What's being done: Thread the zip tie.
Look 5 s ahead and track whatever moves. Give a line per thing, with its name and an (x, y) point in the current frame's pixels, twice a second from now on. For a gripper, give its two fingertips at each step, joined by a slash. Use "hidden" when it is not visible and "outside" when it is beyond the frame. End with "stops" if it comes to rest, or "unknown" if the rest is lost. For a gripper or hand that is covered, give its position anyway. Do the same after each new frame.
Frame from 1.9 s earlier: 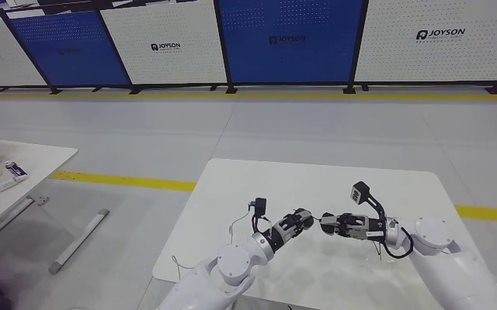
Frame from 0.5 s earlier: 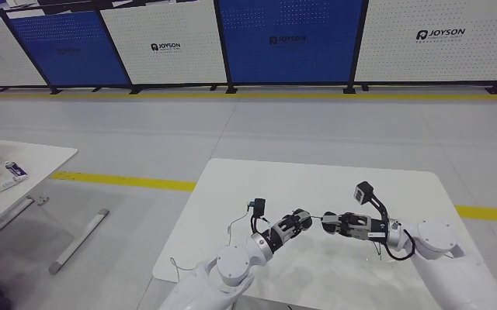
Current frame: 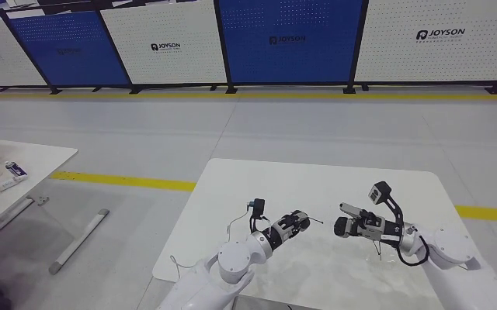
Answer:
black zip tie: (311, 219) (303, 207) (295, 195) (288, 185) (286, 181) (293, 192) (295, 201) (292, 206) (289, 204) (289, 198) (289, 196)
robot's left gripper: (307, 213)/(307, 213) (302, 209)/(302, 209) (299, 219)/(299, 219) (283, 177)/(283, 176) (284, 176)/(284, 175) (286, 181)/(286, 180) (293, 198)/(293, 198) (289, 204)/(289, 204) (289, 203)/(290, 203) (282, 191)/(282, 191) (281, 186)/(281, 186)

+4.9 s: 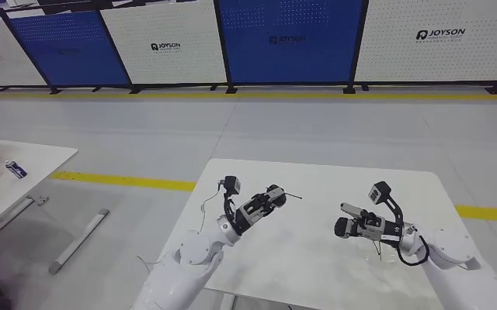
black zip tie: (288, 195) (292, 202) (293, 208) (293, 216) (292, 210) (293, 207) (295, 210) stops
robot's left gripper: (283, 188)/(283, 188) (287, 191)/(287, 191) (293, 205)/(293, 205) (293, 214)/(293, 214) (291, 201)/(291, 201) (290, 200)/(290, 200) (293, 206)/(293, 206) stops
robot's right gripper: (343, 205)/(335, 226) (343, 205)/(335, 226) (343, 205)/(335, 226) (343, 205)/(335, 226) (343, 205)/(335, 226) (343, 205)/(335, 226) (343, 205)/(335, 226) (356, 198)/(365, 221) (354, 199)/(368, 221) (355, 203)/(384, 224) (358, 212)/(394, 230)

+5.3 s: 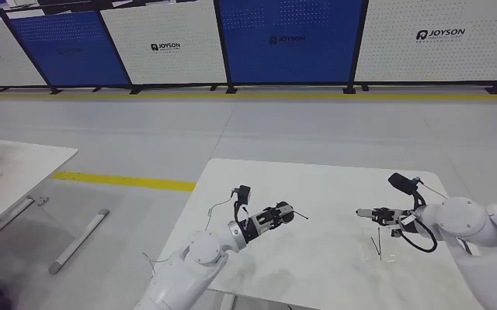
black zip tie: (380, 243) (380, 243) (380, 243) (380, 243) (380, 244) (380, 244) (381, 243) (382, 240) (384, 238) (384, 227) (384, 217)
robot's right gripper: (357, 212)/(392, 229) (358, 219)/(398, 231) (356, 230)/(399, 236) (362, 234)/(399, 239) (373, 238)/(391, 241) (371, 238)/(387, 241) (374, 239)/(384, 241) (377, 239)/(377, 239) (383, 233)/(383, 233) (382, 226)/(383, 226) (385, 209)/(386, 209)

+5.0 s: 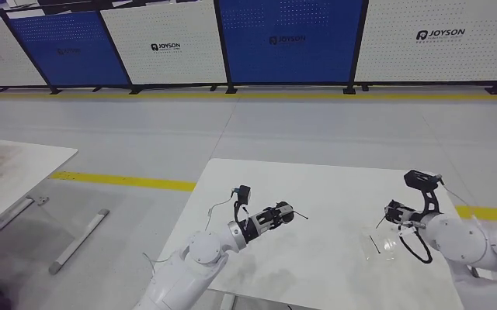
black zip tie: (384, 217) (384, 217) (382, 218) (370, 220) (359, 222) (349, 223) (340, 225) (336, 226) (329, 226) (325, 224) (326, 222)
robot's right gripper: (385, 209)/(386, 209) (385, 210)/(385, 210) (385, 210)/(385, 210) (364, 211)/(365, 211) (368, 207)/(369, 207) (346, 218)/(346, 219) (349, 212)/(349, 212) (340, 218)/(341, 218) (328, 220)/(328, 220) (333, 215)/(333, 215) (332, 215)/(332, 215)

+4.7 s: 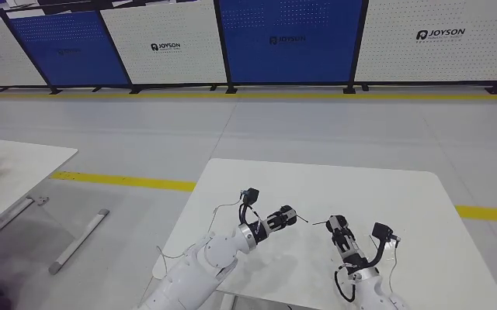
black zip tie: (326, 222) (325, 222) (325, 219) (321, 220) (318, 220) (315, 220) (317, 218) (318, 216) (319, 216) (320, 215) (324, 215)
robot's right gripper: (331, 216)/(331, 216) (330, 215)/(330, 215) (330, 213)/(331, 213) (326, 213)/(326, 213) (325, 213)/(325, 213) (319, 214)/(319, 215) (322, 212)/(322, 212) (321, 209)/(322, 209) (325, 208)/(325, 209) (326, 210)/(326, 210) (330, 209)/(330, 209)

